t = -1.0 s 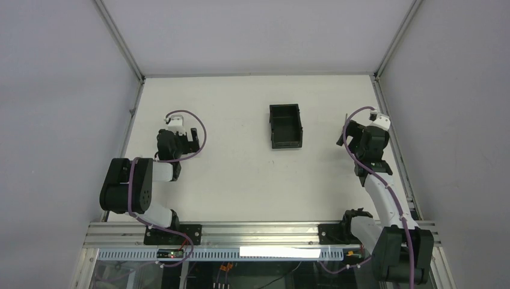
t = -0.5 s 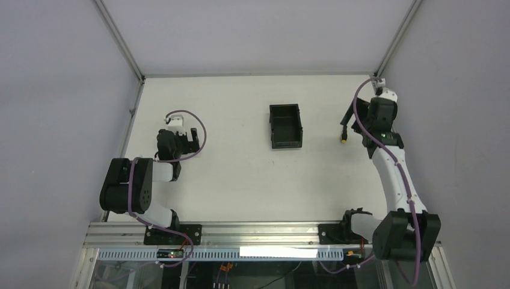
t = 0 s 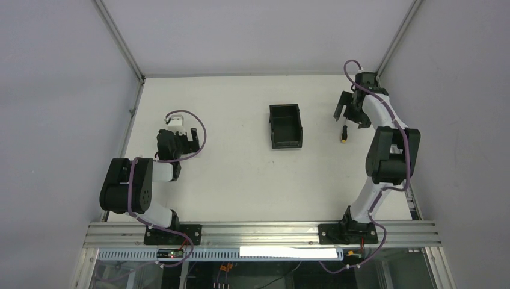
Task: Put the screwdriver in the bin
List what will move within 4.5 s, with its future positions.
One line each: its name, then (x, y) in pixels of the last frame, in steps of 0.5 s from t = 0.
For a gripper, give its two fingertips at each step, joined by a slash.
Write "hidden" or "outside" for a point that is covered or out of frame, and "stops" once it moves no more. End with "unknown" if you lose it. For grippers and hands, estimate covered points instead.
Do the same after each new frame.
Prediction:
screwdriver with black and orange handle: (345, 129) (345, 129) (345, 123) (331, 104) (288, 111) (287, 119) (286, 130) stops
right gripper: (335, 120)/(359, 128) (337, 133)/(351, 136) (341, 130)/(346, 130) (329, 111)/(334, 111) (289, 119)/(294, 116) (289, 126)/(294, 123) (286, 129)/(298, 124) (294, 117)/(309, 115) (343, 109)/(360, 114) (345, 111)/(362, 115)

